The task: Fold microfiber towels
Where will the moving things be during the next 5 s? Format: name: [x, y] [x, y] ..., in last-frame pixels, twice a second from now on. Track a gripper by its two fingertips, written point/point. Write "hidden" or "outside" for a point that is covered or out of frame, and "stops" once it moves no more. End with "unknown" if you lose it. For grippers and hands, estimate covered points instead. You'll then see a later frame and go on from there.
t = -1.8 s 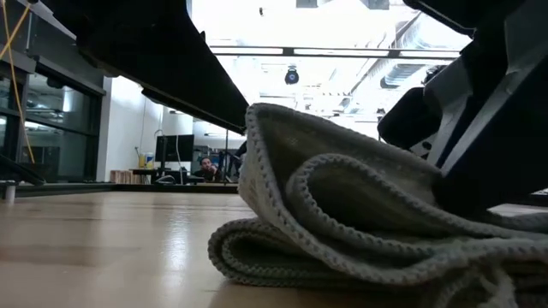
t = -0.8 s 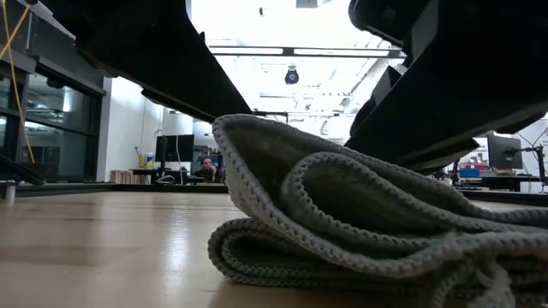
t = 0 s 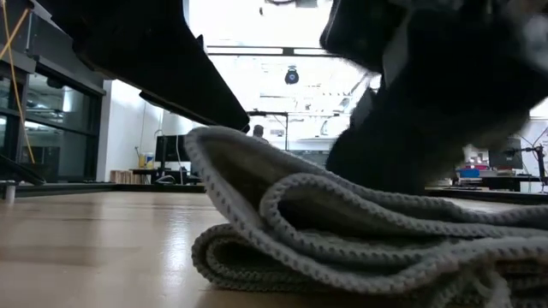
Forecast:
grey microfiber towel: [384, 219] [381, 224] [379, 228] stops
robot's left gripper: [245, 130]/[244, 123] [236, 132]/[236, 128] [172, 102]/[165, 97] [156, 93]/[148, 86] [157, 91]/[149, 84] [157, 91]/[149, 84] [176, 58]/[172, 54] [152, 55]/[152, 55] [131, 51]/[131, 50] [133, 16]/[133, 13] [106, 47]/[104, 43]
robot's right gripper: [331, 193]/[331, 193] [309, 101]/[309, 101] [278, 61]/[278, 61] [203, 160]/[203, 160] [245, 130]/[245, 130] [252, 183]/[252, 183] [308, 35]/[308, 35] [372, 5]/[372, 5] outside outside outside

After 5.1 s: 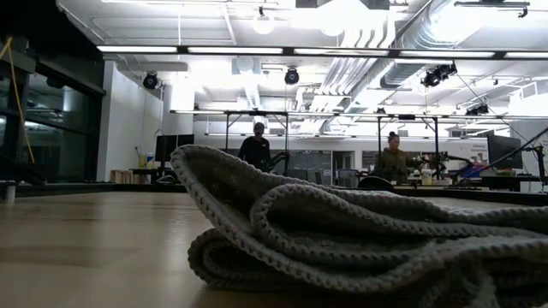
robot's left gripper: [103, 53]/[101, 48] [94, 86]/[91, 82] [92, 94]/[89, 90] [92, 94]/[89, 90] [90, 95]/[87, 91] [91, 92]/[88, 87] [88, 90]/[84, 86] [87, 86]/[82, 82] [62, 68]/[48, 62] [7, 53]/outside outside

